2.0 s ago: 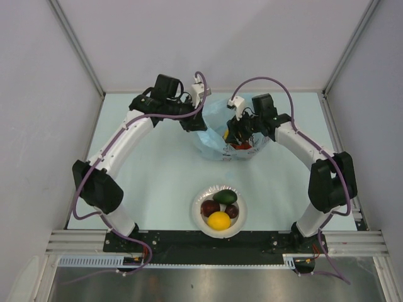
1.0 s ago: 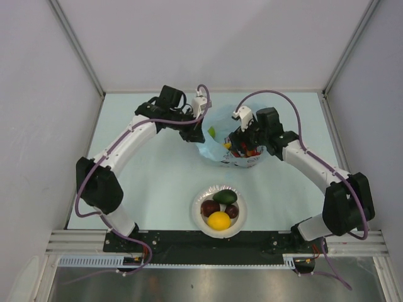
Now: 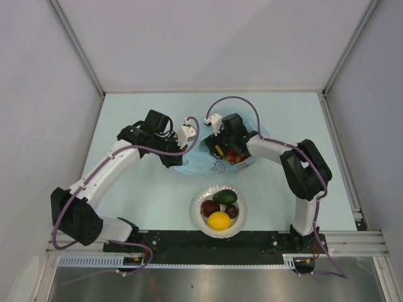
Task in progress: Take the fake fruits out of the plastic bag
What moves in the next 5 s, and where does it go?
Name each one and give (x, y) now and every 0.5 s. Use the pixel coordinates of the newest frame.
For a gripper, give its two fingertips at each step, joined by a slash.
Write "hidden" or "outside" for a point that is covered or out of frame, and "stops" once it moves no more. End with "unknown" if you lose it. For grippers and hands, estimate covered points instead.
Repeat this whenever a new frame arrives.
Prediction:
light blue plastic bag: (224, 143) (224, 140) (225, 132) (231, 132) (234, 134) (234, 135) (234, 135) (234, 135) (230, 135) (223, 135) (222, 133)
yellow pear: (218, 150) hidden (232, 167) hidden hidden (232, 204) (234, 209) (236, 213) stops
green apple: (209, 145) (207, 138) (209, 132) stops
bunch of red lychees: (237, 154) (237, 152) (239, 145) (242, 147) (242, 148) (242, 148) (242, 148) (242, 148) (239, 148) (237, 148) (235, 144)
robot's left gripper: (182, 164)/(182, 164) (188, 155)/(188, 155) (202, 131)/(202, 131) (206, 128)/(206, 128) (202, 136)/(202, 136) (200, 141)/(200, 141) (201, 141)/(201, 141) (202, 144)/(202, 144) (192, 151)/(192, 151) (186, 147)/(186, 147) (188, 144)/(188, 144)
robot's right gripper: (211, 152)/(223, 140) (215, 150)/(220, 142) (225, 151)/(226, 139) (242, 209)/(235, 198) (240, 225)/(234, 214) (234, 219)/(229, 209) (238, 226)/(226, 205) (236, 192)/(232, 168) (215, 151)/(218, 143) (205, 131)/(219, 121) (199, 131)/(211, 124)

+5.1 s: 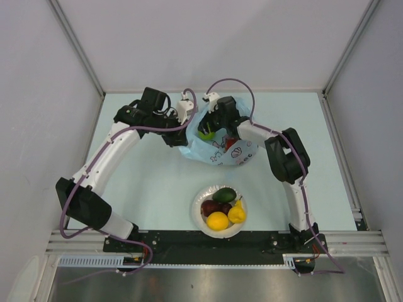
green apple: (207, 132) (208, 131) (208, 133) (208, 134) (214, 139) (207, 175) (205, 188) (205, 191) (205, 195) stops
robot's left gripper: (188, 144)/(188, 144) (190, 143)/(190, 143) (189, 143)/(189, 143) (188, 144)/(188, 144) (188, 136)/(188, 136) (192, 136)/(192, 136) (179, 136)/(183, 140) (180, 138)/(183, 141) (181, 140)/(184, 144) stops
robot's right gripper: (200, 129)/(210, 123) (205, 125)/(211, 121) (202, 139)/(217, 131) (205, 140)/(215, 132) (213, 148)/(220, 135) (205, 198)/(199, 177) (208, 202)/(202, 184) (213, 198)/(208, 180) (211, 204)/(205, 187) stops

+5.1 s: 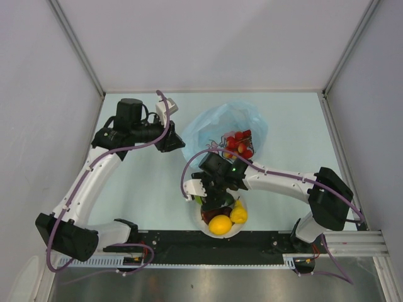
light blue plastic bag: (225, 135) (225, 135) (224, 136) (226, 137) (227, 136) (230, 137) (223, 139) (220, 138) (221, 136) (220, 133) (208, 110)
bunch of red lychees: (238, 145) (239, 145) (238, 145) (236, 147) (238, 147) (237, 142) (226, 140) (227, 141) (238, 146) (253, 148) (239, 161)
robot's left gripper: (182, 141)/(185, 144) (183, 140)/(185, 144) (181, 140)/(185, 145) (193, 149)/(194, 149) (198, 154)/(198, 154) (199, 155)/(199, 155) (202, 148)/(202, 148) (203, 134)/(203, 134) (185, 85)/(194, 90) (207, 128)/(216, 138) (190, 84)/(190, 84)
robot's right gripper: (212, 206)/(205, 185) (216, 202)/(209, 179) (226, 157)/(235, 135) (236, 150)/(245, 135) (245, 150)/(247, 130) (251, 143)/(250, 135) (229, 130)/(231, 121) (232, 138)/(236, 129) (241, 143)/(245, 134) (262, 146)/(268, 137) (250, 158)/(254, 148)

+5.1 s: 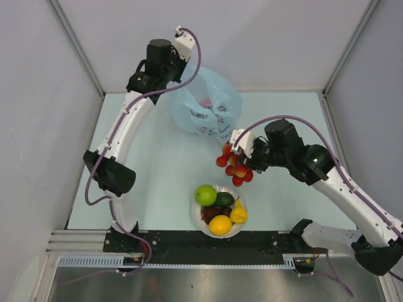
light blue plastic bag: (205, 104) (188, 101) (180, 102) stops
yellow pear: (239, 214) (239, 214) (239, 214) (239, 214) (240, 214) (249, 213) (272, 210) (286, 203) (281, 202) (268, 200) (269, 201)
bunch of red lychees: (235, 164) (226, 186) (220, 201) (224, 206) (224, 205) (226, 204) (230, 204) stops
robot's left gripper: (181, 67)/(181, 67) (163, 89)/(181, 100) (151, 104)/(171, 115) (147, 108)/(167, 118) (149, 109)/(169, 119) (154, 110)/(172, 120) (155, 110)/(173, 120) (157, 111)/(175, 121) (159, 118)/(177, 127) (159, 121)/(177, 130) (161, 122)/(178, 131)
robot's right gripper: (242, 163)/(245, 152) (226, 183)/(225, 172) (225, 199)/(221, 189) (230, 205)/(226, 195) (231, 203)/(227, 194) (233, 206)/(226, 191) (233, 205)/(227, 190) (258, 187)/(261, 169) (280, 208)/(287, 194) (276, 208)/(284, 196) (267, 204)/(272, 192)

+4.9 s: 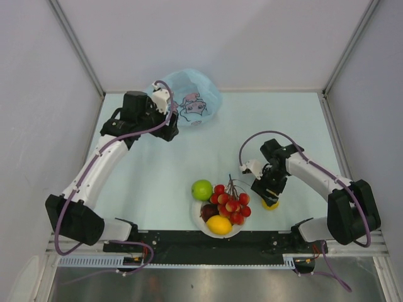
yellow pear: (270, 201) (267, 199) (259, 181) (248, 176) (241, 182) (238, 187) (237, 189) stops
robot's left gripper: (161, 123)/(177, 131) (160, 118)/(177, 128) (161, 117)/(175, 129) (161, 116)/(175, 128) (160, 117)/(174, 129) (160, 121)/(174, 133) (160, 120)/(174, 132) (160, 121)/(174, 133) (161, 121)/(175, 132) (159, 106)/(176, 118) (119, 121)/(143, 124)
robot's right gripper: (269, 205)/(274, 193) (267, 200)/(269, 194) (262, 185)/(263, 176) (250, 181)/(250, 172) (245, 187)/(243, 179) (243, 194)/(240, 185) (242, 196)/(238, 187) (246, 199)/(238, 181) (250, 197)/(242, 178) (264, 178)/(266, 156) (267, 139)/(287, 132)

